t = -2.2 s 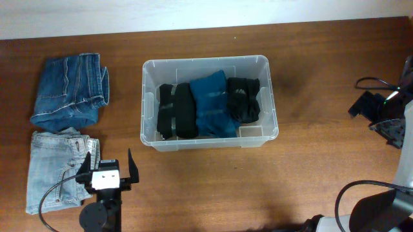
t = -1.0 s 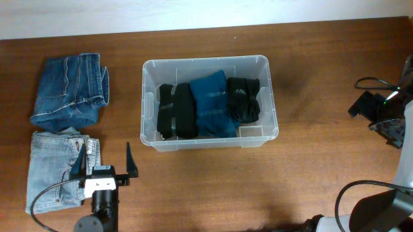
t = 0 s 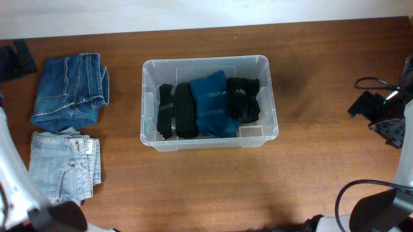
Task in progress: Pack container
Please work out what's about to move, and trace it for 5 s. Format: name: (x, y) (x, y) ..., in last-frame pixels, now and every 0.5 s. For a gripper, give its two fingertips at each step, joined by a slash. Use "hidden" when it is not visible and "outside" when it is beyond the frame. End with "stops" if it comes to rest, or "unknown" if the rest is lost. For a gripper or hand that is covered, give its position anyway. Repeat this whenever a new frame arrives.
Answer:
folded dark blue jeans: (71, 92) (71, 92) (71, 92) (72, 92) (72, 92) (74, 91) (77, 91) stops
robot's left gripper: outside/(27, 55) outside/(21, 88) (27, 114)/(43, 100) (22, 111)/(41, 98) (41, 111)/(59, 100) (48, 111)/(65, 100) (56, 115)/(69, 103) (48, 109)/(63, 96) (19, 91)/(40, 79) (50, 94)/(68, 83) (60, 97)/(70, 89)

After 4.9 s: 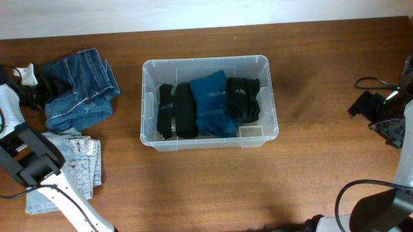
folded dark blue jeans: (79, 90) (82, 92) (51, 68) (101, 48) (178, 53) (232, 72) (229, 81) (232, 81) (235, 90) (235, 97) (234, 98)
robot's left gripper: (58, 97)/(71, 86) (63, 93)/(65, 91) (36, 59)/(39, 56) (64, 21)/(67, 18) (172, 37)/(176, 36) (227, 58)/(233, 56) (222, 65)/(228, 63) (227, 64)/(232, 61) (227, 72)/(232, 69) (226, 83)/(230, 80) (225, 82)/(237, 77)

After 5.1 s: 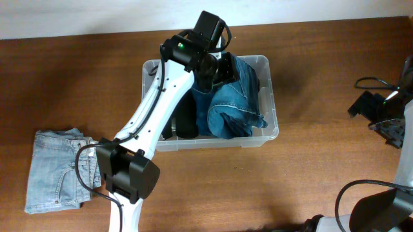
folded dark blue jeans: (234, 99) (228, 100) (222, 101) (220, 101) stops
robot's left gripper: (224, 82)/(239, 77) (207, 89)/(230, 86) (173, 69)/(195, 69) (189, 106)/(191, 107) (204, 117)/(205, 117) (214, 91)/(218, 91) (221, 84)/(225, 85) (214, 83)/(226, 85) (118, 68)/(159, 70) (45, 96)/(84, 75) (48, 150)/(60, 135)

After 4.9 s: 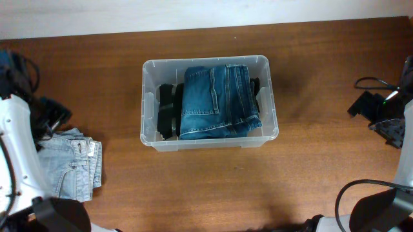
folded light blue jeans: (63, 170) (63, 170) (63, 170) (63, 170) (70, 163) (94, 138) stops
robot's left gripper: (44, 148)/(64, 126) (53, 168)/(53, 168) (62, 174)/(62, 174) (64, 171)/(64, 171) (72, 160)/(72, 160) (101, 134)/(101, 134) (54, 115)/(78, 97) (11, 128)/(38, 109) (41, 133)/(69, 121) (56, 144)/(82, 133) (65, 148)/(89, 136)

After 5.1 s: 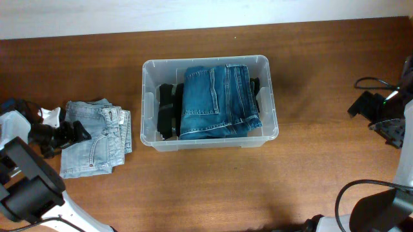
folded light blue jeans: (95, 138) (96, 137) (99, 107) (102, 68) (111, 39) (141, 50) (171, 61) (200, 70) (219, 77) (223, 81) (217, 80)
robot's left gripper: (67, 149)/(91, 138) (75, 147)/(86, 141) (74, 135)/(77, 134) (45, 59)/(48, 58) (108, 34)/(112, 33) (173, 49)/(179, 48) (181, 59)/(186, 57) (198, 64)/(202, 62) (221, 73)/(226, 71) (222, 73)/(227, 72) (215, 72)/(220, 71)

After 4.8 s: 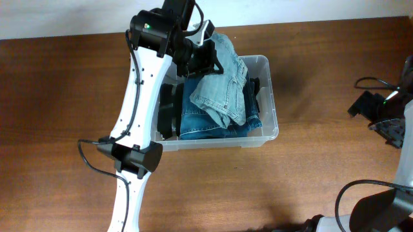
folded light blue jeans: (219, 81) (214, 80) (196, 77) (193, 82) (190, 86) (188, 89) (188, 92) (187, 94) (187, 96) (186, 97) (184, 98)
robot's left gripper: (217, 72)/(222, 71) (208, 70)/(213, 69) (185, 69)/(190, 67) (180, 80)/(185, 78) (164, 83)/(192, 76) (154, 60)/(182, 57) (157, 68)/(178, 66) (158, 89)/(173, 87) (159, 67)/(173, 66) (166, 67)/(170, 66) (166, 78)/(169, 78)

